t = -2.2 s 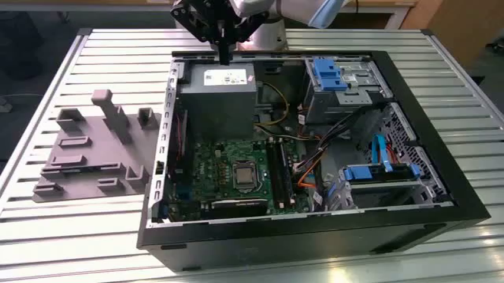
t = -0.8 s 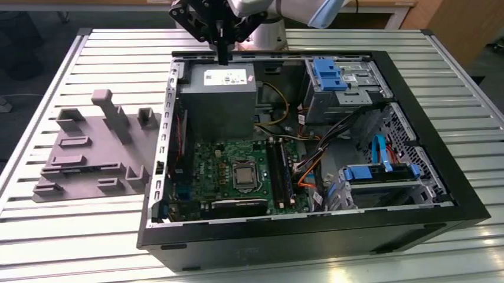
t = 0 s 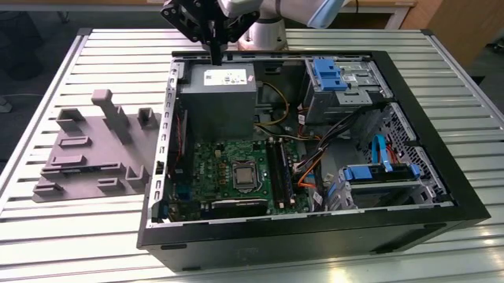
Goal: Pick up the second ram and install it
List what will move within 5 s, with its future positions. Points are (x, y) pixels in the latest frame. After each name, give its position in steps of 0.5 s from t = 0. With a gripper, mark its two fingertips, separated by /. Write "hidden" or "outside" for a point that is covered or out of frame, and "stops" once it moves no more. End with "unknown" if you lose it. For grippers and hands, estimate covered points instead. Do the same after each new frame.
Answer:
gripper: (216, 67)/(216, 67) (211, 67)/(211, 67) (208, 67)/(208, 67) (207, 67)/(207, 67) (207, 67)/(206, 67) stops

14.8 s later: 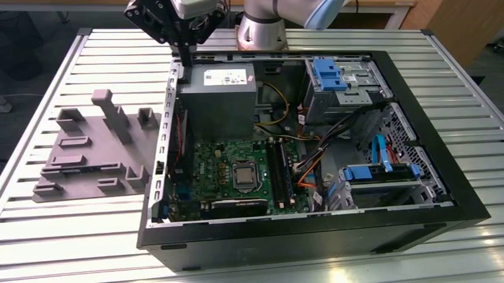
gripper: (188, 69)/(187, 69) (186, 69)/(186, 69) (185, 69)/(184, 69) (183, 69)/(183, 69) (181, 70)/(181, 70) (177, 71)/(176, 71) (170, 74)/(170, 74) (162, 75)/(161, 75) (156, 77)/(156, 77) stops

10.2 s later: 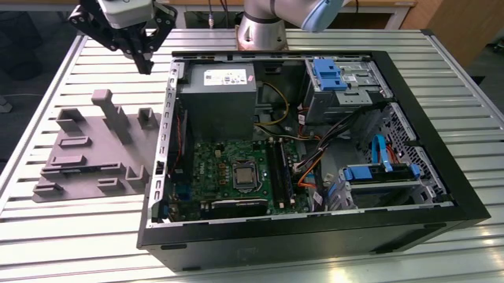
gripper: (146, 77)/(145, 77) (144, 77)/(144, 77) (143, 78)/(142, 78) (142, 78)/(141, 78) (140, 78)/(140, 78) (139, 78)/(139, 78) (139, 78)/(138, 78) (138, 78)/(138, 78) (133, 78)/(132, 78) (125, 78)/(125, 78) (120, 79)/(119, 79)

